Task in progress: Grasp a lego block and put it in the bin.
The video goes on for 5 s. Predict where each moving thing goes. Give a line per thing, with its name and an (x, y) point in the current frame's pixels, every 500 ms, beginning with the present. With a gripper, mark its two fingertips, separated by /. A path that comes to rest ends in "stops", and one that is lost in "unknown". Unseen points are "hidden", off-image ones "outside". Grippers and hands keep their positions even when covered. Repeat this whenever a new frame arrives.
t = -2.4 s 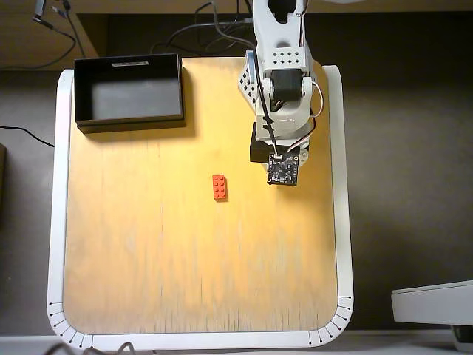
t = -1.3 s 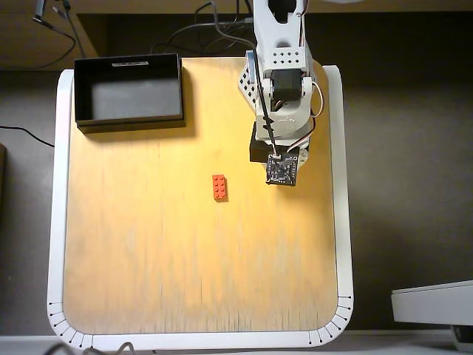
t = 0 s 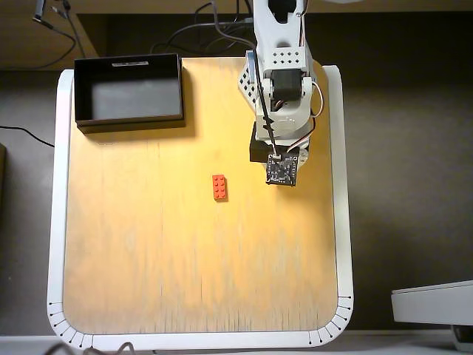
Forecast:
gripper: (321, 251)/(320, 251) (321, 251)/(320, 251) (320, 251)/(320, 251) (301, 263)/(301, 263) (255, 302)/(255, 301) (188, 300)/(196, 297) (138, 271)/(155, 267) (137, 286)/(153, 279) (147, 303)/(163, 298) (168, 296)/(183, 289) (166, 297)/(181, 291)

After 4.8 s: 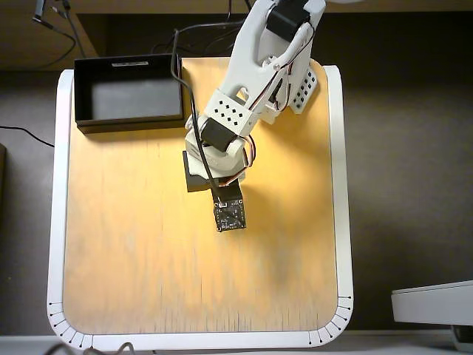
red lego brick: hidden hidden hidden hidden hidden hidden (181, 172) (150, 129) (142, 106) (140, 91) hidden
gripper: (166, 297)/(181, 291) (165, 297)/(180, 291) (162, 294)/(177, 287) (159, 296)/(174, 290) (157, 296)/(164, 293) (158, 295)/(163, 293) (121, 264)/(126, 263) (55, 159)/(60, 162) (20, 94)/(25, 98) (22, 91)/(27, 95) (23, 89)/(29, 94)

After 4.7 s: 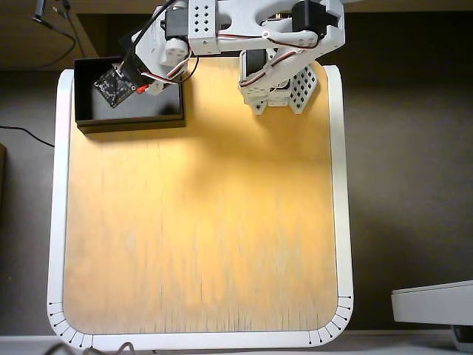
red lego brick: (140, 85) hidden hidden hidden (139, 96) stops
gripper: (23, 88)/(28, 92) (21, 86)/(32, 96) (16, 107)/(31, 118) (94, 206)/(100, 211) (271, 253)/(268, 260) (308, 236)/(308, 236) (327, 243)/(327, 244) (326, 249)/(326, 250) stops

